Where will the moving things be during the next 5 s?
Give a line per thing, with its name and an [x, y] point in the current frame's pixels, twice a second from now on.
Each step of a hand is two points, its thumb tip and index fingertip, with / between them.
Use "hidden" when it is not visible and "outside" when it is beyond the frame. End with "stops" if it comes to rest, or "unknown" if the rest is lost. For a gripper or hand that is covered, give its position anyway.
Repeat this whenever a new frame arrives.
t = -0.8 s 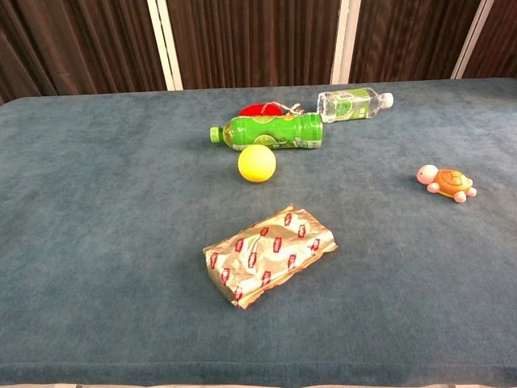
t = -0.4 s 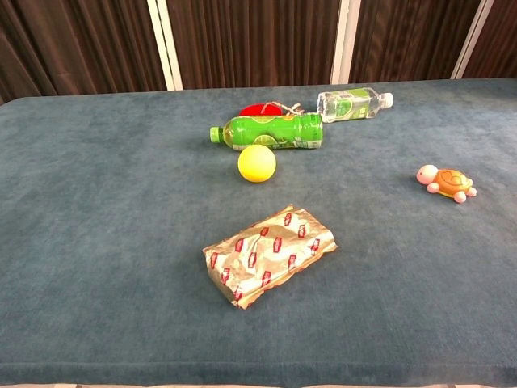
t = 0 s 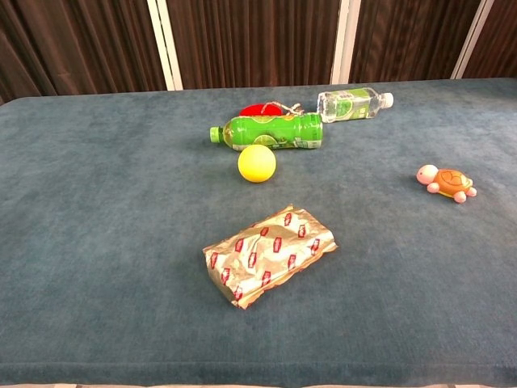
pink toy turtle with orange shell: [447, 182] [439, 179] [437, 180] [444, 184] [448, 190] [448, 194] [447, 194] [450, 195] [461, 194] [471, 197] [468, 195]
robot hand: outside [450, 195]/[439, 159] [442, 197]/[439, 168] [442, 199]/[444, 178] [451, 204]/[444, 179] [471, 211]/[447, 154] [470, 215]/[442, 146] [453, 216]/[437, 175] [455, 211]/[451, 183] [464, 213]/[460, 186] [503, 224]/[471, 149]

